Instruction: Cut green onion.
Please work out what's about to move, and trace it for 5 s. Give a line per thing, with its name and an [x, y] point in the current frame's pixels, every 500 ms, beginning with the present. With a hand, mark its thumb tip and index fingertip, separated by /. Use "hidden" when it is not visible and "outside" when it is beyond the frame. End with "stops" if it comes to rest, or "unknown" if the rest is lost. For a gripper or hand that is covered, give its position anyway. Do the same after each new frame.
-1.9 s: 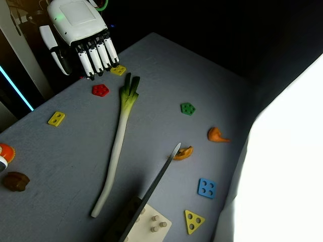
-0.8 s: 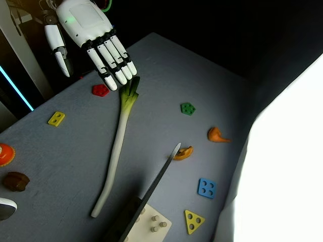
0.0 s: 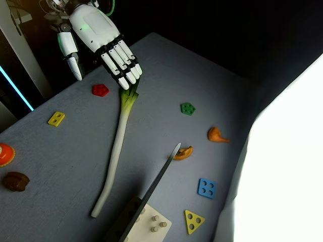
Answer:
kitchen knife: [144, 202] [144, 202] [144, 202] [144, 202] [144, 202] [144, 202] [145, 202] [146, 203] [146, 202] [137, 193] [124, 181]
right robot hand: [81, 79]/[127, 88] [81, 80]/[120, 92] [77, 82]/[114, 97] [71, 87]/[108, 103] [71, 93]/[109, 107] [80, 95]/[117, 107] [84, 98]/[120, 109] [86, 101]/[122, 112] [88, 103]/[123, 114] [89, 105]/[124, 115] [90, 106]/[124, 116]

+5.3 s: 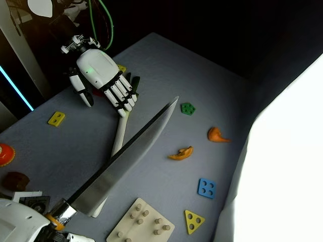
kitchen knife: [114, 170] [112, 158] [112, 150] [110, 147] [105, 151] [95, 162] [97, 168] [105, 182] [120, 188] [134, 193] [141, 196]
left robot hand: [49, 222]/[93, 241] [55, 203]/[93, 229] [58, 187]/[94, 211] [60, 183]/[95, 203] [51, 188]/[86, 208] [37, 201]/[70, 225] [35, 208]/[68, 231] [23, 231]/[50, 241] outside outside outside
right robot hand: [91, 106]/[124, 116] [89, 106]/[122, 117] [87, 107]/[122, 116] [86, 107]/[121, 115] [86, 107]/[121, 115] [87, 107]/[121, 115] [87, 107]/[121, 115] [88, 106]/[122, 115] [89, 104]/[124, 114] [90, 101]/[127, 112] [87, 98]/[126, 110]

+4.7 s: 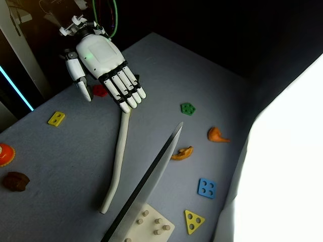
kitchen knife: [140, 195] [142, 197] [143, 197] [143, 199] [143, 202] stops
right robot hand: [90, 100]/[128, 111] [85, 96]/[126, 109] [81, 93]/[123, 108] [72, 91]/[116, 108] [69, 89]/[113, 108] [68, 90]/[112, 108] [68, 90]/[111, 109] [66, 90]/[109, 109] stops

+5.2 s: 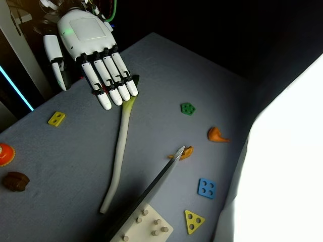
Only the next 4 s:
kitchen knife: [142, 203] [145, 204] [149, 205] stops
right robot hand: [66, 90]/[108, 108] [66, 90]/[108, 108] [66, 90]/[108, 108] [66, 90]/[108, 108] [67, 89]/[109, 108] [67, 87]/[110, 105] [59, 82]/[105, 100] [51, 80]/[92, 96] [49, 80]/[81, 93]

